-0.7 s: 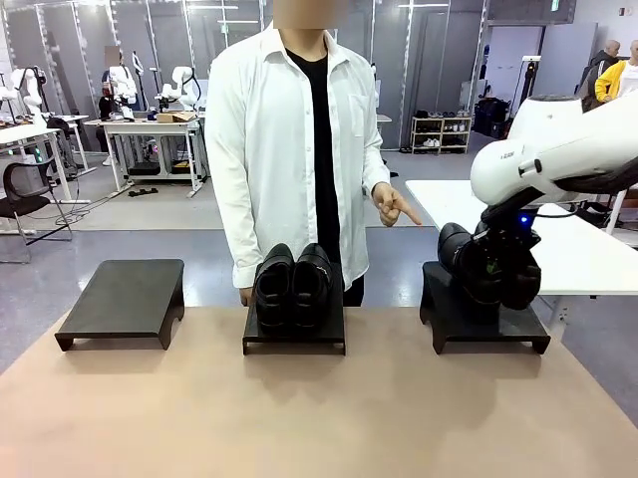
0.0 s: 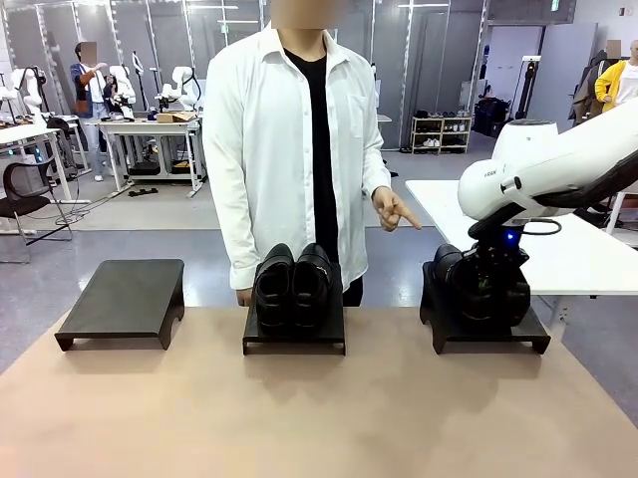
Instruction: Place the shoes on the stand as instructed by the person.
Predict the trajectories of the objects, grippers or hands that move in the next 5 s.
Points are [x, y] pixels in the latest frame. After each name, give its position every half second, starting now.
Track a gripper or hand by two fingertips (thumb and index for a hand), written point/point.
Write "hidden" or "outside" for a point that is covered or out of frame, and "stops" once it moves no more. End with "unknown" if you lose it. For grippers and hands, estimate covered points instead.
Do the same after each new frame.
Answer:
hand on the left: [250, 304]/[244, 308] [246, 305]/[239, 311] [241, 307]/[233, 314] [242, 303]/[235, 310] [222, 298]/[216, 304] [248, 298]/[241, 303] [255, 292]/[249, 297] [262, 284]/[257, 290] [264, 280]/[259, 286] [261, 283]/[255, 289] [254, 291]/[248, 297]
hand on the right: [386, 216]/[421, 228] [368, 241]/[388, 248] [350, 265]/[356, 268] [347, 287]/[354, 291] [345, 280]/[351, 284] [347, 288]/[354, 290] [370, 290]/[376, 293] [380, 291]/[387, 294] [384, 292]/[391, 294] [375, 295]/[382, 298] [364, 298]/[371, 301]
robot's right gripper: [491, 290]/[480, 290] [497, 285]/[474, 285] [507, 281]/[466, 281] [506, 281]/[466, 281] [506, 281]/[466, 281] [505, 278]/[464, 277] [539, 273]/[498, 259] [632, 333]/[623, 299] outside outside outside

